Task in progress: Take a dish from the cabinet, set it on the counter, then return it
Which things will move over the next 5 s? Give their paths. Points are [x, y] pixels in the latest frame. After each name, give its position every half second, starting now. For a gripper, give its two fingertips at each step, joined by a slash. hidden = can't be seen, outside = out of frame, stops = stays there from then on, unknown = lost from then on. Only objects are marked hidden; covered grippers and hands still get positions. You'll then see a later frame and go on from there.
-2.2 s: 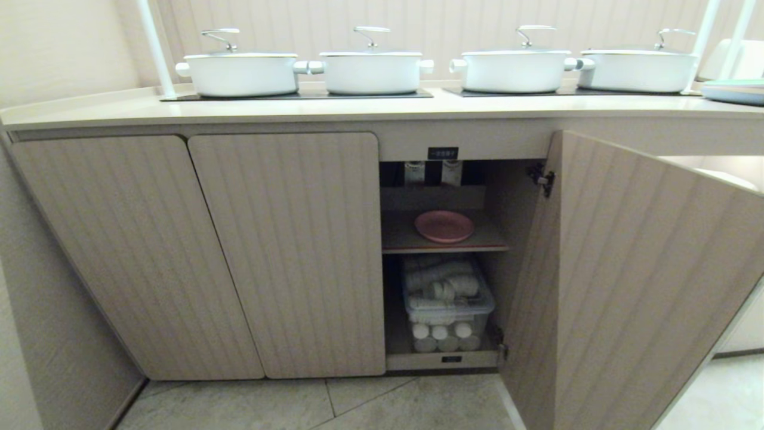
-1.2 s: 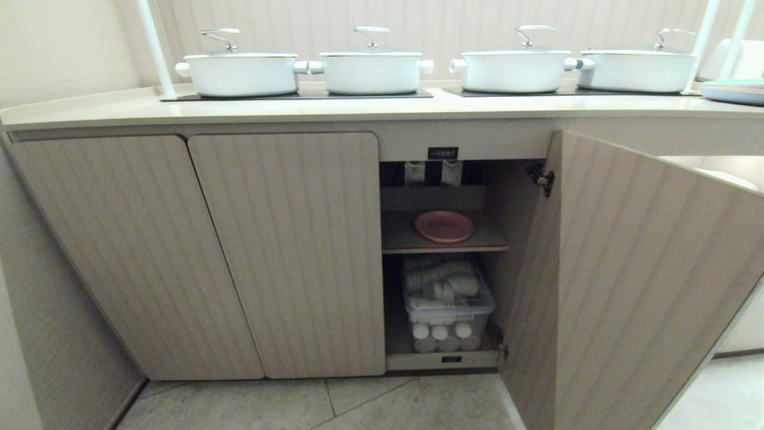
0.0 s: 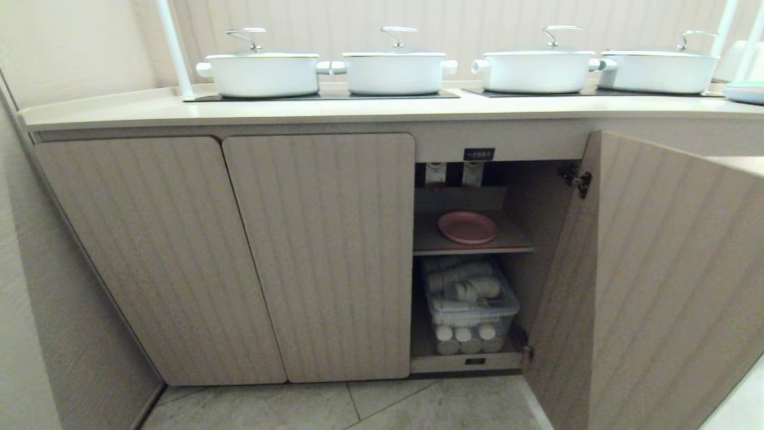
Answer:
pink plate: [467, 227] [475, 226] [473, 227] [475, 229] [476, 232] [487, 249] [495, 264] stops

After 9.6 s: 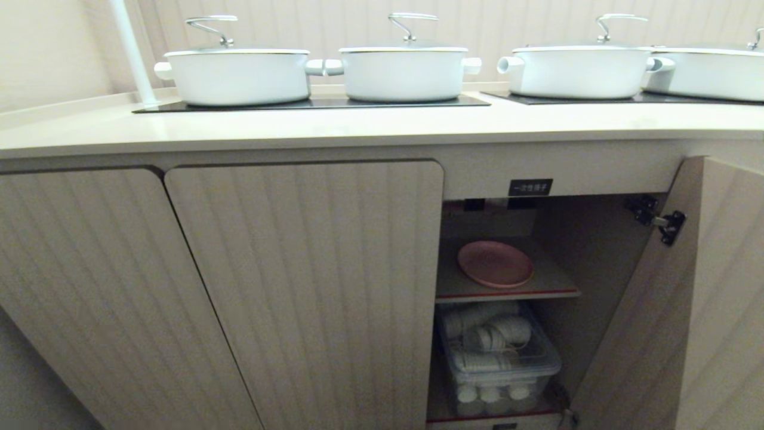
robot's right gripper: outside outside outside outside [738, 365]/[740, 363] [615, 330]/[616, 329] [558, 279]/[559, 278] [554, 259]/[555, 258] [540, 257]/[542, 257] [537, 253]/[553, 253] [526, 250]/[559, 249]

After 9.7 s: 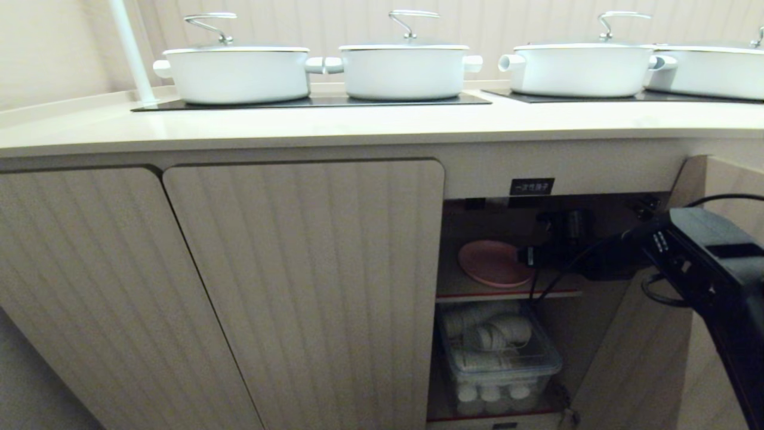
robot's right gripper: [514, 256]/[552, 256] [513, 257]/[551, 257] [512, 260]/[550, 260] [513, 267]/[551, 266] [513, 267]/[551, 267] [511, 268]/[548, 268] [510, 269]/[548, 270] stops

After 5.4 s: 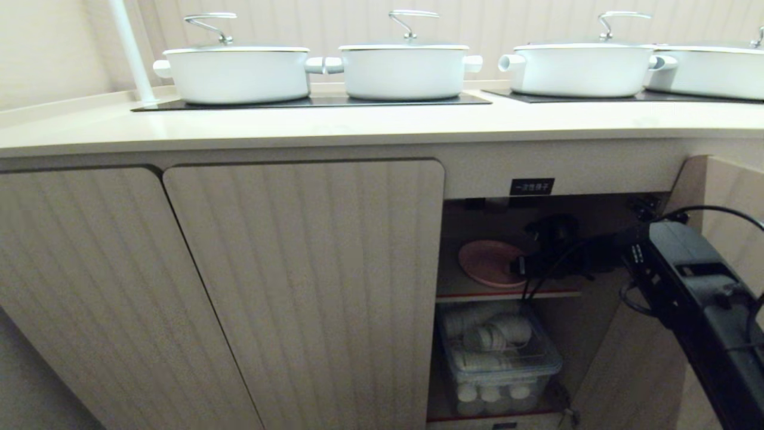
pink plate: [495, 264] [494, 264] [488, 269] [488, 271] [489, 273] [491, 275] [494, 281] [498, 287] [503, 294] [510, 308] [516, 322]
robot's right gripper: [505, 271]/[542, 271] [508, 271]/[538, 272] [521, 270]/[524, 270] [521, 269]/[524, 269] [523, 266]/[525, 266] [527, 273]/[529, 273] [531, 278]/[533, 278] [538, 282]/[540, 282] [544, 291]/[547, 291] [554, 305]/[556, 305] [565, 326]/[568, 327]

